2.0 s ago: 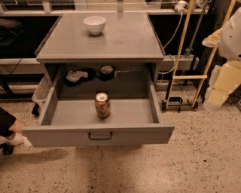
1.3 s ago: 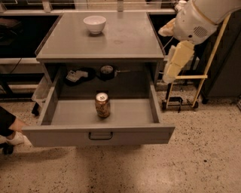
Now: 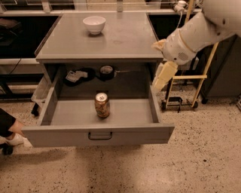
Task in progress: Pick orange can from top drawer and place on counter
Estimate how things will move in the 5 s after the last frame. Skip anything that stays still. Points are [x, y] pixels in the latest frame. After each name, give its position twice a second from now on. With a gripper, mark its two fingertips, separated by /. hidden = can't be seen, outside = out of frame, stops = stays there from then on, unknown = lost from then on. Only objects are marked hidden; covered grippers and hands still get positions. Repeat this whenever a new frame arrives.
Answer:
robot gripper: [154, 92]/[152, 46] [143, 92]/[144, 54] [139, 92]/[140, 58] [134, 96]/[134, 63] [126, 103]/[124, 73] [120, 109]/[117, 81] [111, 116]/[108, 89] [103, 122]/[100, 96] [101, 120]/[100, 97] [99, 117]/[100, 99] [98, 116]/[100, 99]

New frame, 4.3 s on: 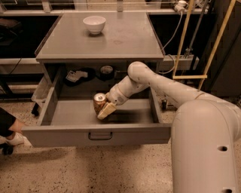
orange can: [101, 105] [101, 105] [103, 93] [108, 74] [109, 68] [108, 63] [104, 58] [111, 50] [117, 43] [120, 36] [114, 28]
robot gripper: [99, 118]/[100, 99] [98, 116]/[100, 99] [100, 104]/[102, 87] [102, 86]/[105, 68] [102, 80]/[106, 62] [102, 73]/[105, 57] [99, 66]/[102, 53] [105, 59]/[108, 46] [111, 52]/[114, 39] [113, 46]/[117, 33] [107, 37]/[110, 26]

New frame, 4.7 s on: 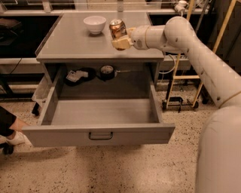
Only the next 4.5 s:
orange can: [119, 35] [111, 25] [111, 25] [116, 30] [120, 36] [120, 36] [120, 36] [98, 36] [97, 34] [96, 33]
robot gripper: [112, 44]/[116, 32] [105, 34]/[108, 23] [105, 34]/[108, 23] [111, 39]/[112, 27] [116, 44]/[116, 31] [115, 46]/[116, 31] [115, 50]/[116, 29] [112, 52]/[119, 23] [116, 51]/[123, 20] [119, 50]/[126, 18]

